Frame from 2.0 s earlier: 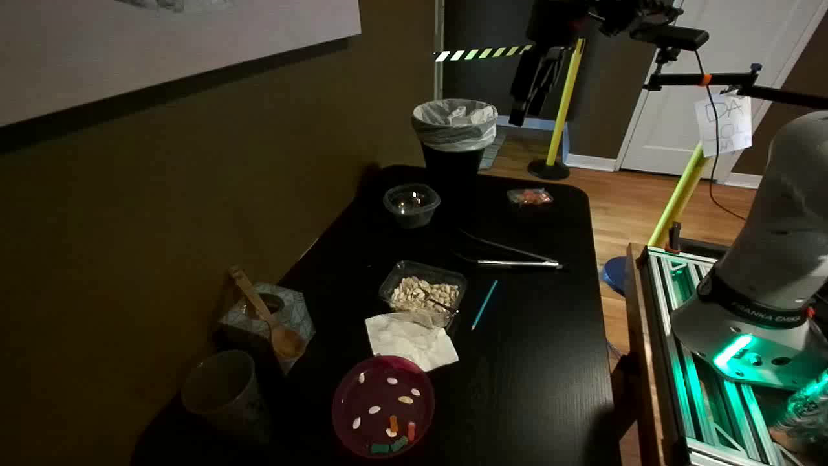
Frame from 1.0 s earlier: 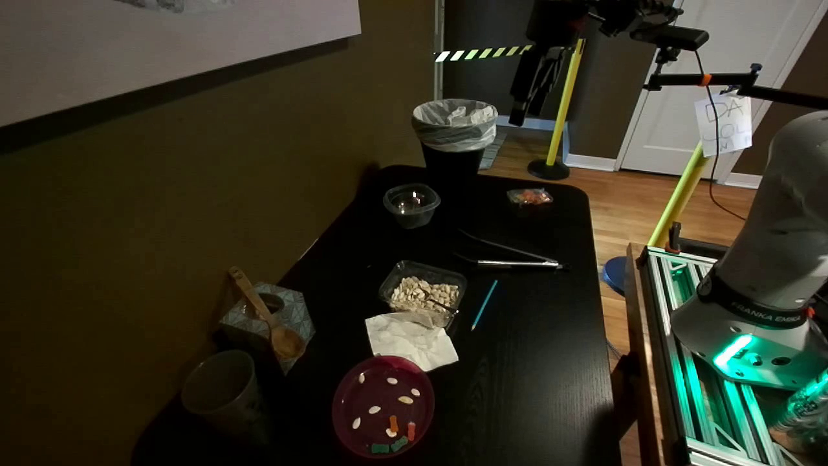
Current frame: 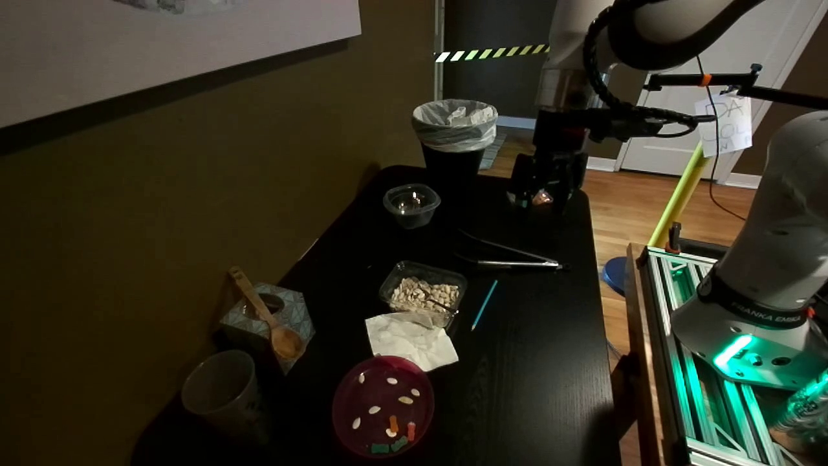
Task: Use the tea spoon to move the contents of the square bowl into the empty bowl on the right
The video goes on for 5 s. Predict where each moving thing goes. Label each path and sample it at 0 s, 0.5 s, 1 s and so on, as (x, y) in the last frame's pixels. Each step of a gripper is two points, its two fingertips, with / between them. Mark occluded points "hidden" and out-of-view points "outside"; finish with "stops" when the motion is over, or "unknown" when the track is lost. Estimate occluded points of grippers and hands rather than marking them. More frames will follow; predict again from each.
gripper: (556, 213)/(523, 221) (521, 216)/(485, 211) (509, 251)/(473, 238) (500, 257)/(465, 241) (487, 275)/(462, 262) (478, 288)/(457, 281) (464, 282)/(438, 271) (465, 285)/(434, 272) (461, 281)/(430, 267) (461, 295)/(430, 283) (452, 298)/(422, 285)

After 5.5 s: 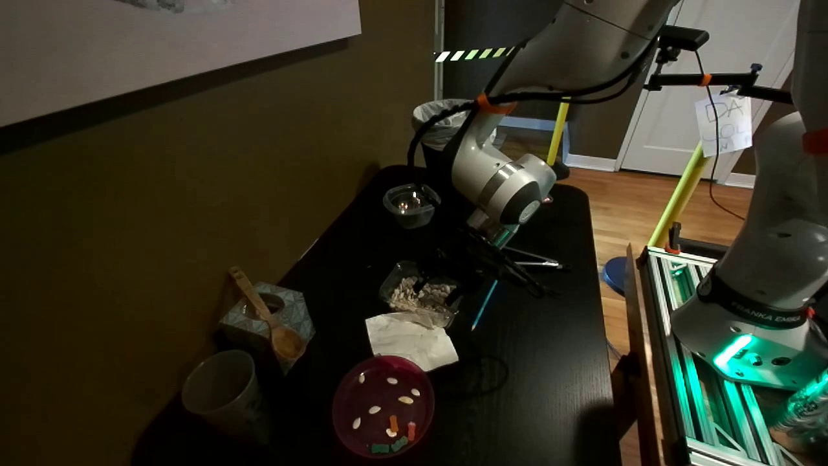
metal tea spoon: (436, 303) (436, 303) (435, 303) (433, 302) (435, 302) (440, 302) (450, 289) (459, 277) (464, 276) (457, 265) (465, 277)
gripper: (447, 304)/(417, 293) (442, 307)/(413, 297) (432, 309)/(415, 303) (421, 309)/(420, 308) (422, 306)/(421, 305) (441, 313)/(440, 312) (456, 296)/(454, 295) (471, 277)/(470, 277) (477, 275)/(476, 275) (468, 256)/(467, 256) (479, 261)/(478, 261)

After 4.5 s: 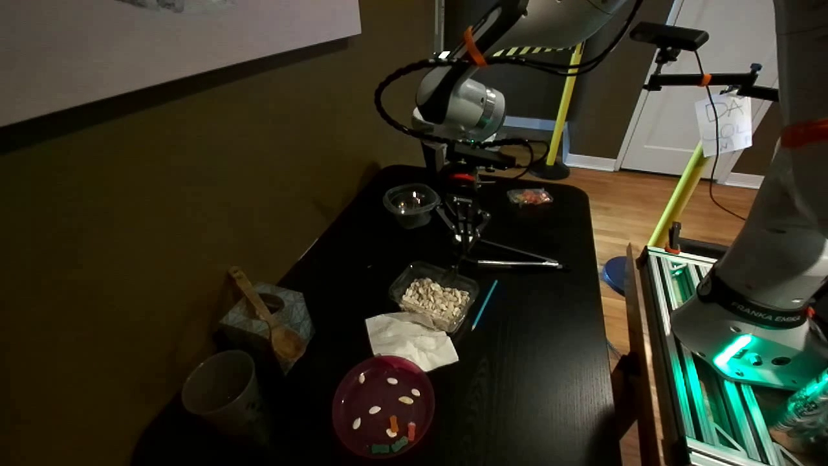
metal tea spoon: (457, 264) (465, 277) (469, 280) (468, 281) (465, 283) (458, 283) (455, 285) (453, 287) stops
gripper: (468, 256)/(466, 256) (479, 262)/(478, 262) (481, 273)/(480, 273) (473, 275)/(472, 275) (473, 277)/(472, 277) (465, 282)/(463, 282) (461, 284)/(459, 284) (459, 288)/(457, 288) (457, 293)/(455, 293) (457, 284)/(456, 283) (458, 284)/(457, 283)

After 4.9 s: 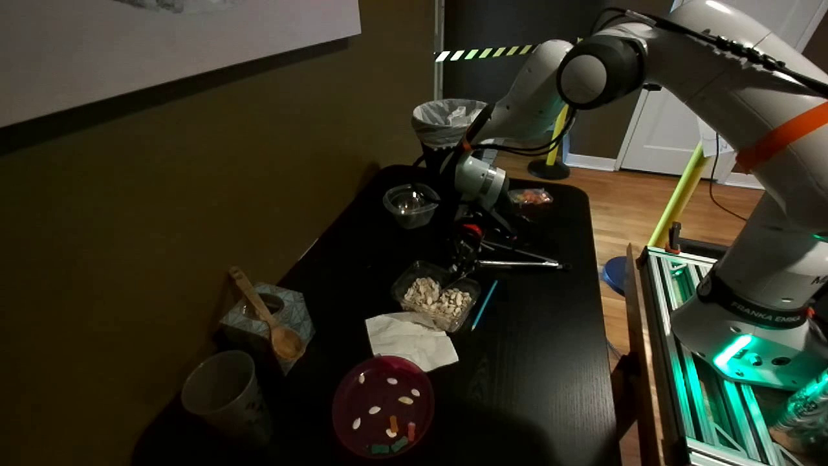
metal tea spoon: (448, 287) (449, 290) (448, 291) (440, 288) (426, 268) (416, 228) (414, 204) (415, 198) (417, 195) stops
spoonful of pale seeds: (424, 294) (422, 294) (418, 295) (415, 291) (403, 271) (393, 230) (392, 204) (393, 196) (394, 193) (397, 189) (399, 188)
gripper: (458, 284)/(457, 283) (460, 289)/(459, 288) (457, 292)/(456, 292) (451, 288)/(450, 287) (437, 270)/(437, 269) (421, 231)/(420, 230) (416, 206)/(415, 205) (415, 204)/(415, 203) (415, 202)/(415, 201) (418, 194)/(417, 193) (419, 191)/(418, 190)

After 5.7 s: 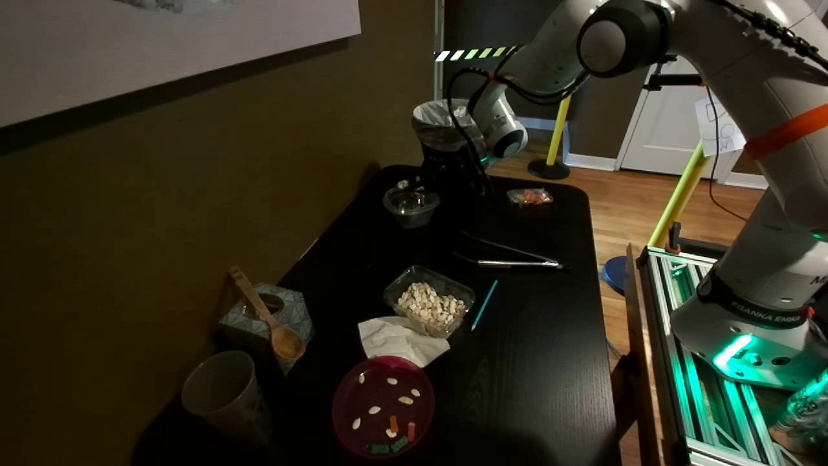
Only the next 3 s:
spoonful of pale seeds: (402, 185) (405, 190) (406, 207) stops
gripper: (411, 190)/(411, 189) (413, 190)/(412, 189) (419, 200)/(418, 199) (419, 199)/(419, 198) (418, 196)/(417, 195) (422, 204)/(421, 203) (427, 212)/(415, 200)

